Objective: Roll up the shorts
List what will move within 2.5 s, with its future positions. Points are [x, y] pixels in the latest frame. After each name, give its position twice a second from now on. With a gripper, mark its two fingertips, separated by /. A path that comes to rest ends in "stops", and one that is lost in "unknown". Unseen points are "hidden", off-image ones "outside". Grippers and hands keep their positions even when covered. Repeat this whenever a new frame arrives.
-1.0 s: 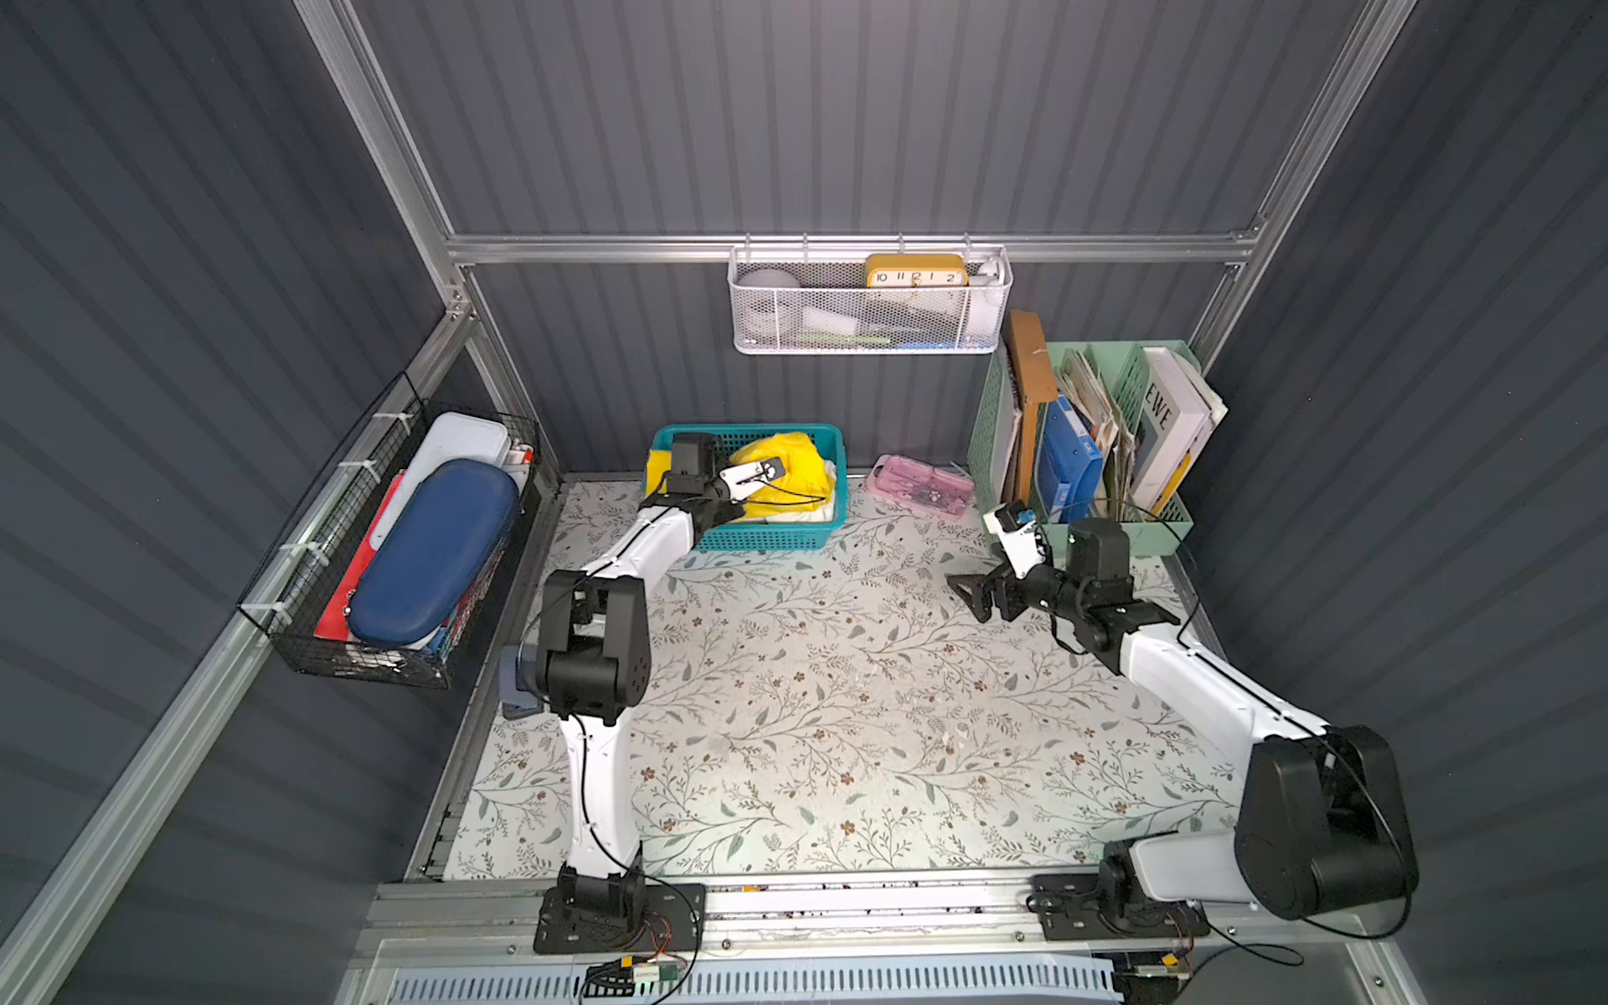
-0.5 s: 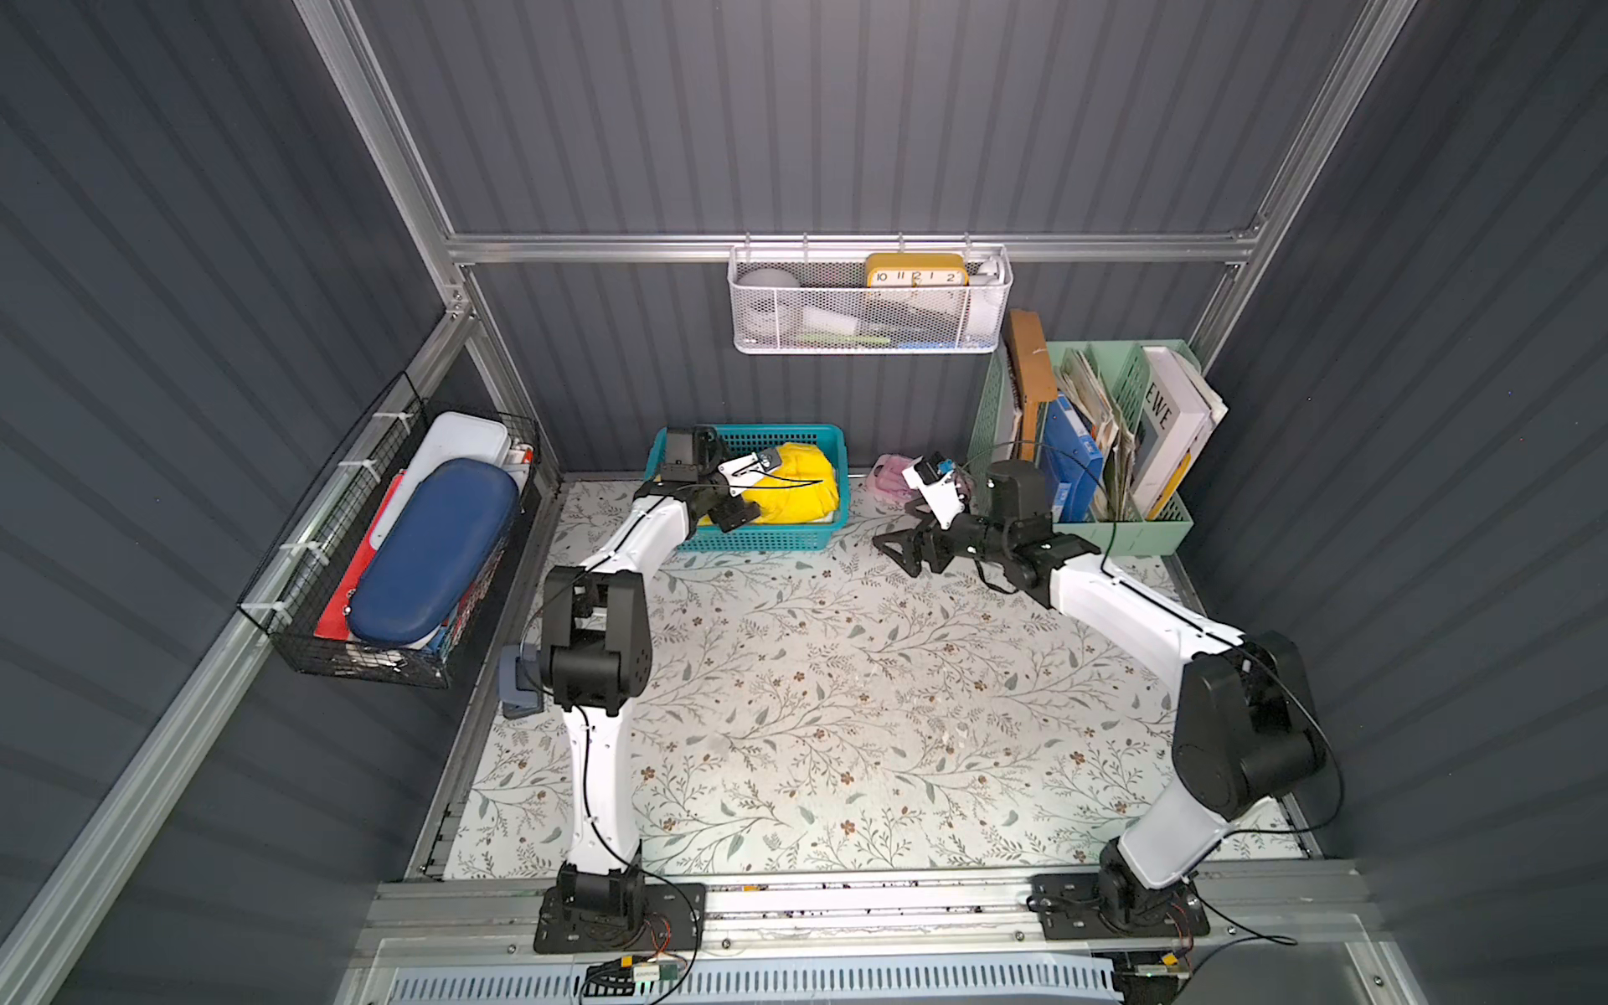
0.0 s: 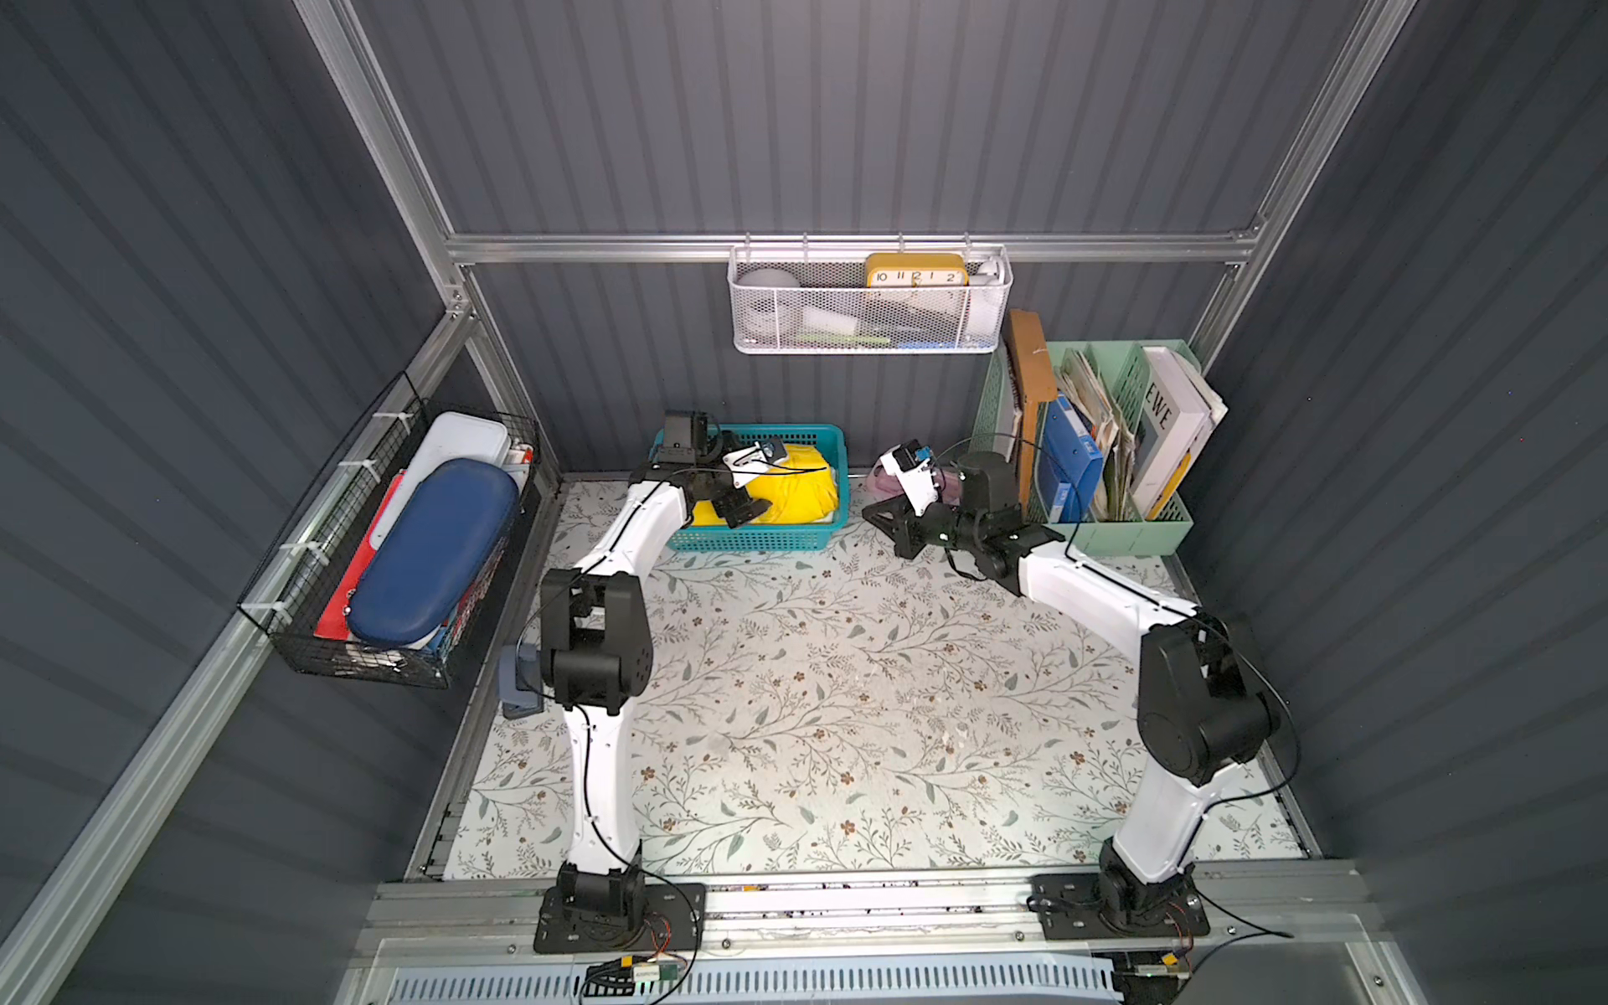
robot's left gripper: [748, 453]/[769, 502] [732, 417]/[773, 467] [662, 581]/[720, 597] [660, 622]/[716, 635] [648, 616]/[704, 624] [649, 615]/[705, 624]
robot's right gripper: [864, 513]/[864, 513] [906, 543]/[911, 539] [1008, 590]/[1064, 584] [1045, 612]/[1105, 615] [1052, 600]/[1112, 605] [1041, 601]/[1098, 607]

